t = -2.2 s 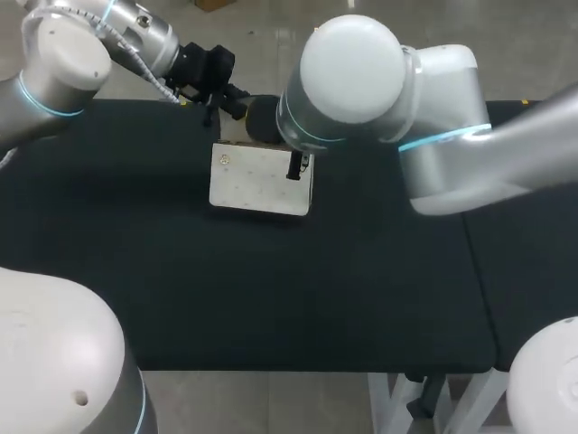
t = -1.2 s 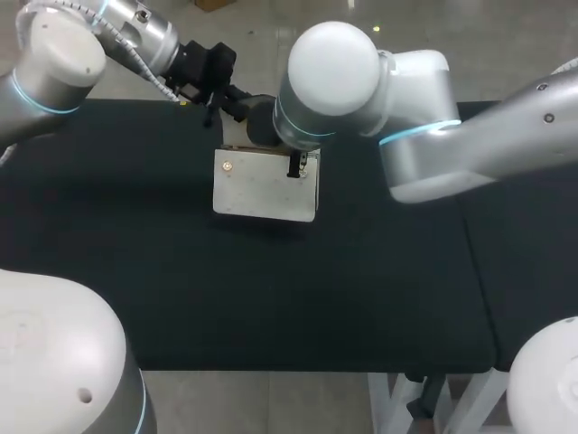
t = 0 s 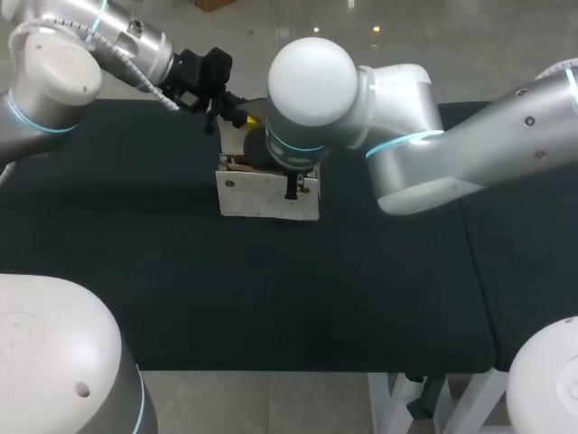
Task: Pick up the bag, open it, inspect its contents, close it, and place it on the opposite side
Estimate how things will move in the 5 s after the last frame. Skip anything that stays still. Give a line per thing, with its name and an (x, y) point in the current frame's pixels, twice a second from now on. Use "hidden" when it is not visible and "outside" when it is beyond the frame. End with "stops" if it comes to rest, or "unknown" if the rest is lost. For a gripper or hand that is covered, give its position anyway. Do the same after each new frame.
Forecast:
white handbag: (268, 168) (269, 169) (268, 169) (267, 169) (267, 170) (267, 170) (267, 170) (266, 174) (265, 179) (264, 183) (262, 185)
robot's left gripper: (254, 118) (254, 121) (251, 122) (250, 122) (251, 122) (251, 122) (251, 122) (251, 122) (255, 127) (255, 133) (255, 141)
robot's right gripper: (291, 166) (292, 169) (291, 179) (290, 180) (291, 180) (291, 179) (291, 179) (289, 167) (296, 153) (298, 161) (296, 171)

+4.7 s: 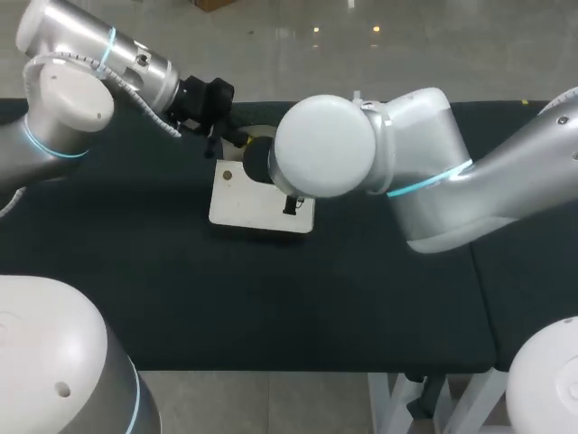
white handbag: (264, 184) (261, 186) (261, 186) (260, 199) (258, 210) stops
robot's left gripper: (255, 138) (255, 141) (254, 143) (253, 165) (254, 174) (254, 175) (254, 175) (255, 177) (253, 190) (245, 183) (244, 193)
robot's right gripper: (293, 168) (297, 171) (289, 192) (281, 217) (281, 232) (285, 228) stops

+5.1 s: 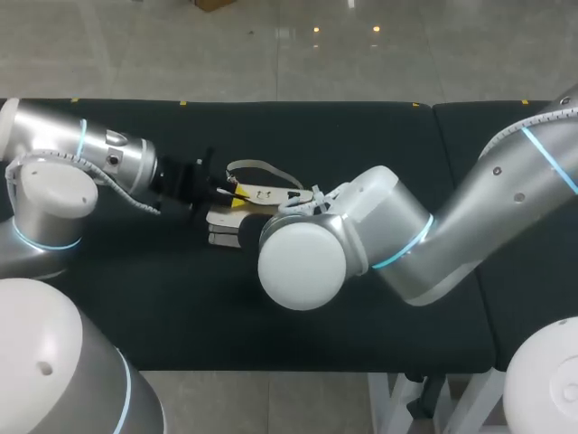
robot's left gripper: (242, 197) (239, 201) (240, 197) (234, 201) (242, 201) (240, 194) (239, 197) (239, 198) (240, 193) (233, 183) (225, 172)
robot's right gripper: (286, 228) (286, 228) (286, 228) (286, 228) (286, 228) (286, 228) (286, 227) (285, 226) (285, 227) (283, 227) (294, 203)

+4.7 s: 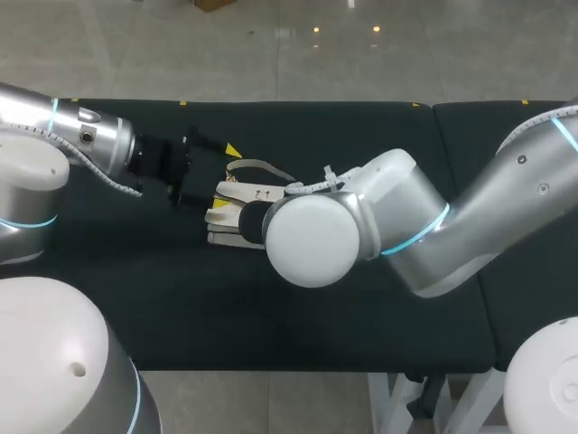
robot's left gripper: (229, 178) (218, 174) (219, 171) (215, 160) (213, 158) (212, 161) (204, 176) (204, 186) (204, 185) (215, 187) (219, 189)
robot's right gripper: (286, 221) (293, 194) (303, 189) (329, 165) (333, 162) (336, 161) (330, 173) (327, 183) (319, 187) (313, 190) (312, 197)

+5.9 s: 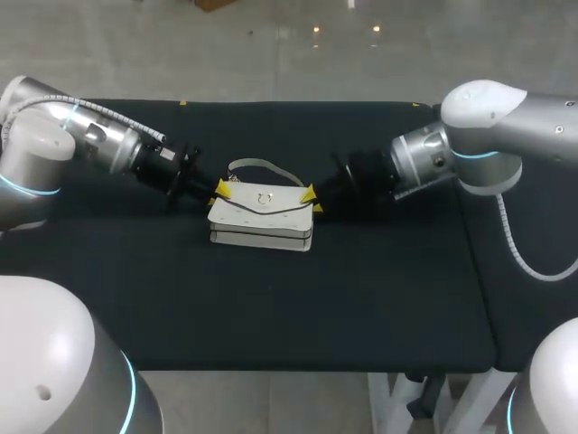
white handbag: (262, 212) (262, 212) (262, 212) (262, 212) (262, 211) (258, 210) (243, 203) (221, 193) (199, 184) (190, 180) (190, 180)
robot's left gripper: (223, 196) (223, 197) (219, 195) (215, 201) (216, 205) (215, 206) (184, 188) (144, 172) (142, 166) stops
robot's right gripper: (308, 204) (309, 204) (314, 201) (342, 188) (355, 181) (354, 181) (399, 162) (435, 146) stops

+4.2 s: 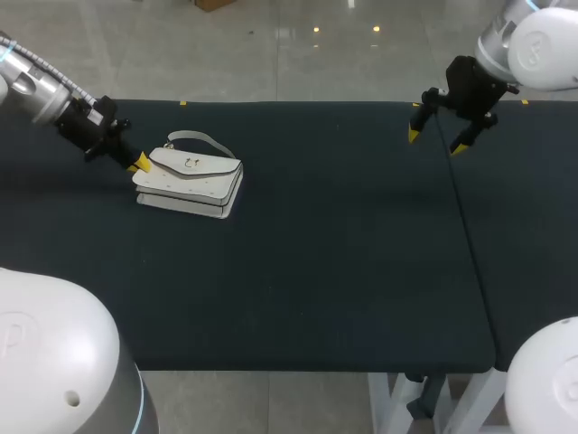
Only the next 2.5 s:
white handbag: (190, 180) (190, 180) (178, 174) (148, 158) (117, 144) (109, 138)
robot's left gripper: (142, 166) (143, 166) (138, 164) (102, 142) (70, 132) (63, 128)

